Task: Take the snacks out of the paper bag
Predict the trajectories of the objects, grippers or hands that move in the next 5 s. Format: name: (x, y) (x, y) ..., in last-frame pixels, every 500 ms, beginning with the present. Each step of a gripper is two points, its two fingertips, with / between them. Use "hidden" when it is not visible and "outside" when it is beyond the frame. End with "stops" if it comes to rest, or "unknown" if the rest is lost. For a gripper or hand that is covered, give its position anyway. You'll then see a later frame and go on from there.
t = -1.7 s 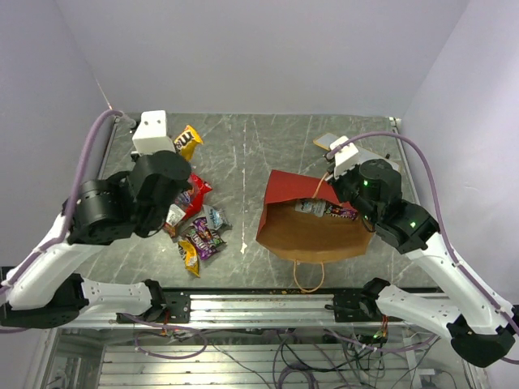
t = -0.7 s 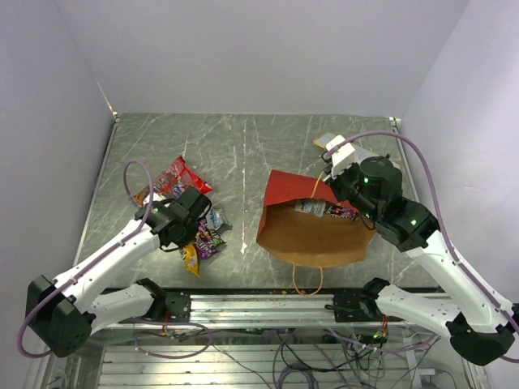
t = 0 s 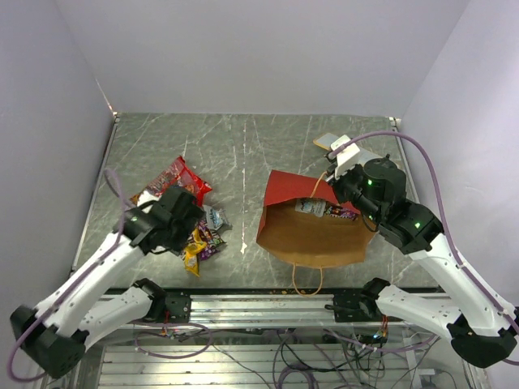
red paper bag: (313, 222) (313, 222) (313, 222) (314, 221) (314, 220) (315, 222) (321, 225) (321, 226) (319, 232) stops
purple M&M's packet: (341, 212) (341, 212) (341, 212) (341, 212) (342, 211) (342, 211) hidden hidden (344, 218) (325, 233) (277, 212)
silver-blue snack packet: (310, 207) (310, 207) (310, 206) (311, 204) (311, 204) (311, 204) (314, 207) (306, 212) (300, 219) (300, 224) (300, 224)
robot's left gripper: (187, 241)/(202, 216) (221, 177)/(238, 166) (286, 207)/(309, 223) (302, 228)/(315, 253) (309, 216)/(314, 235) (327, 217)/(328, 234) (340, 199)/(342, 220) (340, 202)/(341, 206) (337, 221)/(337, 221) (323, 240)/(323, 240) (273, 223)/(273, 223)

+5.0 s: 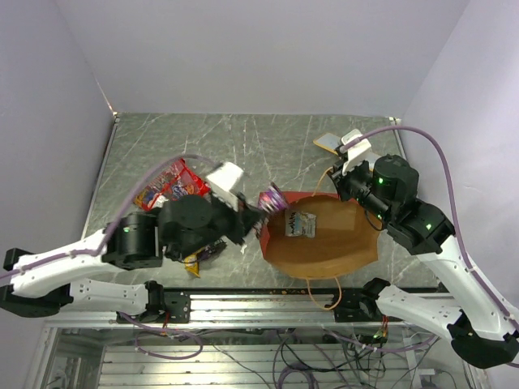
purple M&M's packet: (270, 204) hidden hidden (203, 213) (204, 214) hidden (204, 214) stops
small grey snack packet: hidden hidden (216, 218) (217, 217) (223, 213) stops
robot's left gripper: (263, 211)/(263, 211) (204, 210)/(204, 210) (193, 228)/(193, 228) (191, 229)/(199, 224) (186, 208)/(206, 191) (240, 184)/(259, 179) (301, 229)/(323, 244) (316, 244)/(333, 262) (310, 232)/(320, 245) (297, 217)/(312, 236) (299, 213)/(314, 229)
robot's right gripper: (328, 169)/(328, 169) (324, 171)/(324, 171) (322, 174)/(322, 174) (320, 173)/(320, 173) stops

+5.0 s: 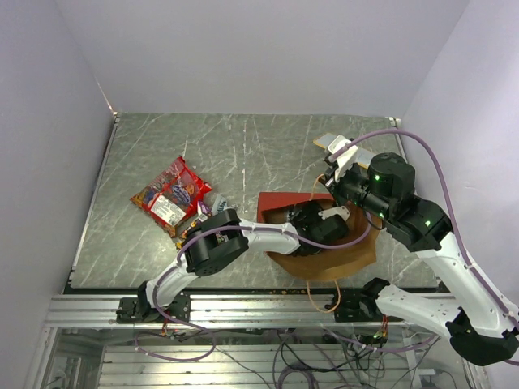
silver-blue snack packet: (299, 220) (300, 219) (300, 222) (298, 216) (296, 214) (292, 213) (297, 215) (306, 219) (314, 227) (323, 243) (292, 215)
robot's left gripper: (299, 212)/(313, 227) (307, 220)/(307, 220) (325, 223)/(325, 223) (307, 219)/(320, 230) (297, 219)/(319, 225) (287, 217)/(308, 220) (301, 216)/(303, 217) (318, 225)/(318, 225) (325, 240)/(325, 240) (328, 255)/(328, 255) (289, 217)/(289, 217)
robot's right gripper: (318, 176)/(318, 176) (318, 176)/(318, 176) (315, 181)/(315, 181) (312, 179)/(312, 178) (309, 179)/(310, 179) (308, 178)/(309, 178) (308, 177)/(308, 177) (309, 176)/(309, 176) (310, 173)/(310, 173) (314, 166)/(314, 166) (315, 161)/(315, 161)

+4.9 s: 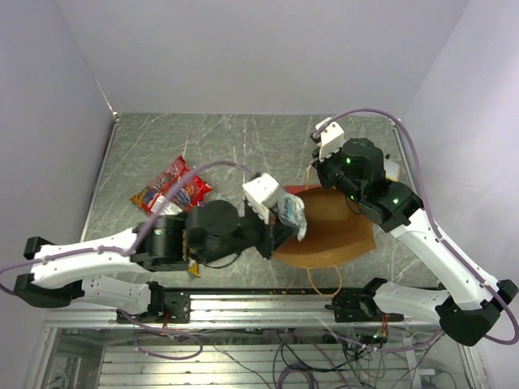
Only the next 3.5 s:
red paper bag: (315, 226) (314, 224) (305, 227) (308, 220) (322, 214) (328, 213) (333, 212) (335, 211)
silver-blue snack packet: (292, 215) hidden (182, 219) (183, 220) (184, 221) (183, 219) stops
robot's left gripper: (298, 227)/(298, 227) (234, 167)/(234, 167) (195, 205)/(195, 205) (191, 215)/(191, 215) (193, 220)/(201, 219) (194, 193)/(221, 191) (212, 188)/(238, 184) (198, 131)/(225, 125)
robot's right gripper: (314, 161)/(314, 161) (316, 163)/(317, 163) (307, 150)/(307, 150) (331, 161)/(331, 161) (361, 174)/(361, 174) (371, 171)/(378, 172) (360, 168)/(395, 172) (379, 139)/(411, 147)

